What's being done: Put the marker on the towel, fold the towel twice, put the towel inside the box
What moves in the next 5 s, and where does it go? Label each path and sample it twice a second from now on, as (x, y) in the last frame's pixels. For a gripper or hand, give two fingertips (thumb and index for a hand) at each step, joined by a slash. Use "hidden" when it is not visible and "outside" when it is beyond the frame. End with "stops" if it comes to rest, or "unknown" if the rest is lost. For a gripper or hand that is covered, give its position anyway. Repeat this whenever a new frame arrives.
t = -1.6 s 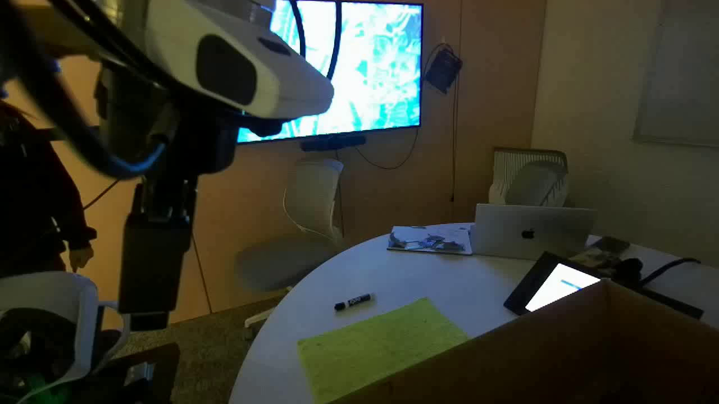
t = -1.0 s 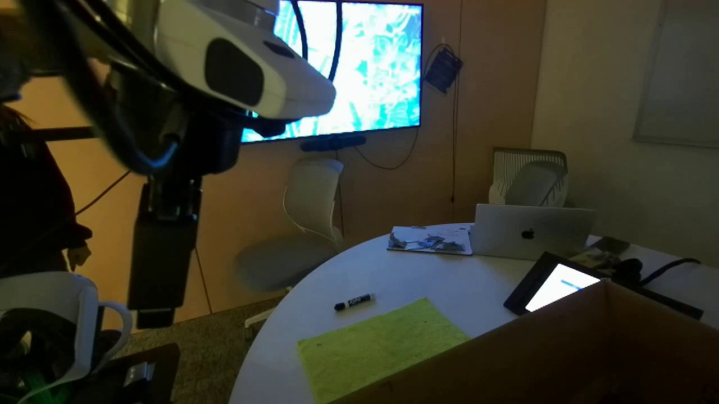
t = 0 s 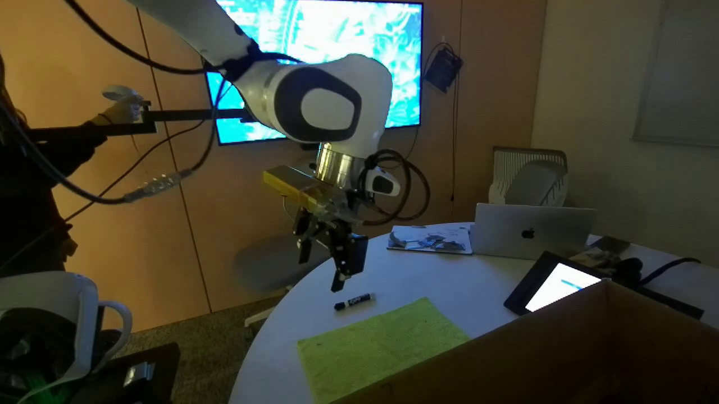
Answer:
black and white marker: (355, 302) (355, 302) (355, 302) (355, 302) (355, 302) (355, 302) (355, 302) (356, 301) (359, 299) (362, 297) (374, 312)
human hand, with controller on the left: (131, 101)/(143, 105) (136, 117)/(146, 123) (140, 133)/(150, 141) (144, 148)/(153, 156) (147, 156)/(157, 163) (145, 163)/(155, 167) outside outside outside (108, 136)/(118, 141) (111, 140)/(122, 147)
gripper: (337, 289)/(305, 264) (363, 290)/(334, 271) (367, 296)/(344, 277) (359, 303)/(339, 284) (350, 305)/(331, 287) (356, 310)/(335, 294) (363, 306)/(343, 294) (359, 300)/(352, 296) (356, 301)/(352, 299) (358, 300)/(354, 298) (383, 309)/(379, 306)

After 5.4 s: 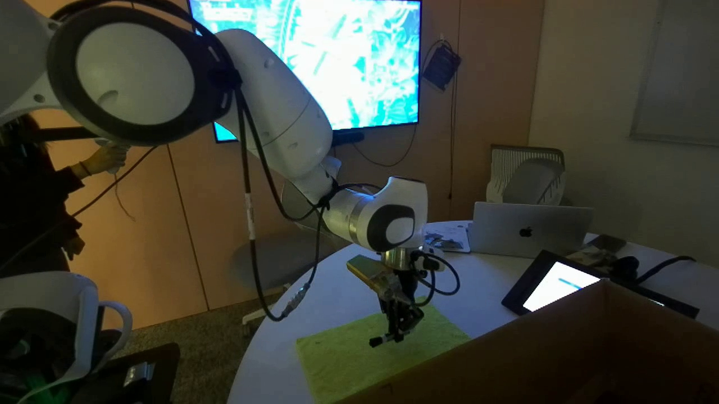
black and white marker: (390, 337) (394, 347) (398, 358) (399, 359) (399, 359) hidden (399, 359) stops
human hand, with controller on the left: (117, 147)/(127, 155) (112, 147)/(122, 154) (107, 147)/(117, 154) (81, 138)/(91, 144) (42, 143)/(54, 150) (25, 159)/(35, 166) (16, 161)/(27, 167) (17, 162)/(28, 168) (20, 162)/(31, 169) (24, 161)/(35, 169) (33, 159)/(44, 166)
gripper: (399, 341)/(395, 337) (405, 359)/(402, 355) (409, 366)/(399, 354) (414, 371)/(393, 344) (390, 375)/(374, 340) outside/(357, 370) outside/(352, 396) outside outside outside outside

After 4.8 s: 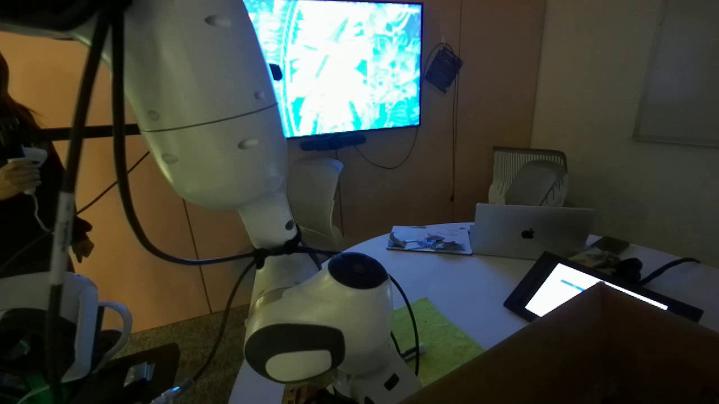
human hand, with controller on the left: (28, 160)/(39, 168) (41, 156)/(53, 164) (72, 155)/(83, 162) (95, 152)/(106, 159) (100, 145)/(110, 152) (99, 135)/(110, 143) (109, 137)/(122, 145) (128, 155)/(139, 162) (126, 161)/(137, 167) (124, 166)/(136, 173) (121, 163)/(132, 170)
gripper: outside outside/(351, 403) (350, 377)/(349, 373) (329, 348)/(327, 344) (304, 323)/(302, 320) (310, 323)/(304, 313) (379, 324)/(360, 296) (427, 364)/(406, 328) (434, 396)/(417, 357) (435, 397)/(422, 364) (431, 380)/(428, 372)

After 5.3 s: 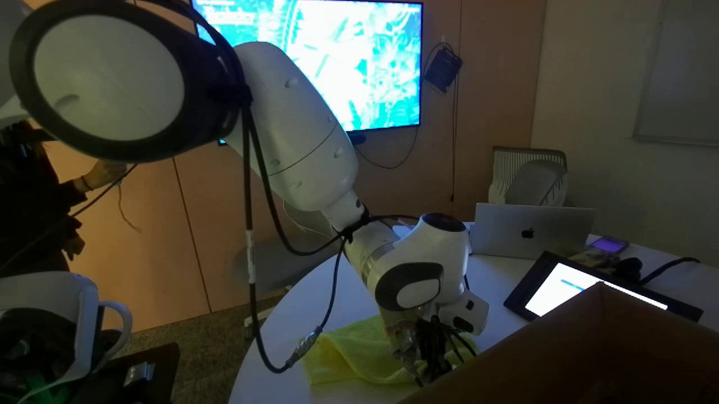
yellow-green towel: (390, 347) (388, 345) (382, 340) (375, 335) stops
human hand, with controller on the left: (116, 159)/(127, 166) (98, 136)/(109, 142) (113, 140)/(124, 146) (131, 146)/(141, 152) (134, 149)/(144, 154) (95, 142)/(107, 149) (57, 135)/(69, 143) (36, 131)/(49, 140) outside outside outside
gripper: (429, 376)/(427, 373) (427, 355)/(425, 352) (402, 309)/(400, 306) (370, 308)/(369, 306) (389, 292)/(388, 290) (389, 304)/(385, 285) (367, 311)/(351, 283) (323, 351)/(298, 321) (284, 373)/(252, 347) (275, 362)/(240, 344) (270, 358)/(225, 354)

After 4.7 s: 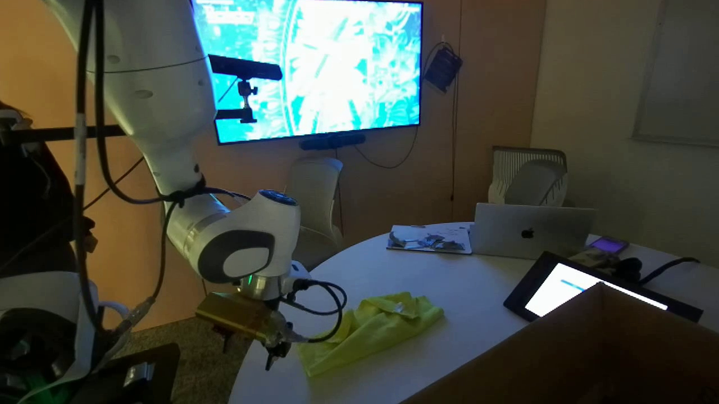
human hand, with controller on the left: outside outside (45, 141)/(56, 148) (72, 142)/(84, 152) (78, 146)/(90, 158) (78, 148)/(91, 160) (78, 149)/(91, 160) (75, 146)/(88, 157) (76, 120)/(89, 128) (94, 129)/(106, 138) (96, 137)/(109, 146)
human hand, empty on the right: (83, 259)/(93, 251) (76, 260)/(86, 252) (69, 260)/(79, 253) (69, 260)/(79, 254) (67, 261)/(77, 255) (69, 260)/(79, 253) stops
gripper: (268, 363)/(230, 349) (276, 349)/(231, 350) (293, 317)/(252, 322) (301, 313)/(263, 319) (310, 326)/(272, 332) (318, 339)/(280, 343) (319, 352)/(290, 354) (320, 353)/(313, 353) (330, 349)/(323, 350) (355, 310)/(349, 311) (355, 311)/(341, 312)

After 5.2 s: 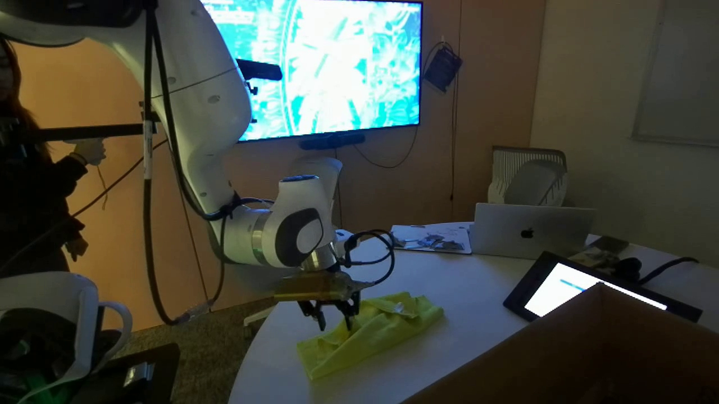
human hand, with controller on the left: (92, 140)/(104, 149) (95, 146)/(108, 152) (95, 149)/(107, 157) (85, 147)/(98, 156) (85, 154)/(97, 163) (84, 161)/(97, 171) (83, 163)/(95, 173) (81, 155)/(94, 165) (80, 140)/(94, 149) (86, 126)/(100, 135) (99, 131)/(112, 141)
gripper: (348, 325)/(325, 326) (341, 344)/(302, 342) (345, 353)/(310, 343) (330, 351)/(294, 341) (330, 346)/(294, 341) (335, 351)/(298, 349) (335, 353)/(299, 352) (326, 359)/(313, 358) (325, 358)/(319, 358) (340, 333)/(335, 333) (349, 318)/(344, 318)

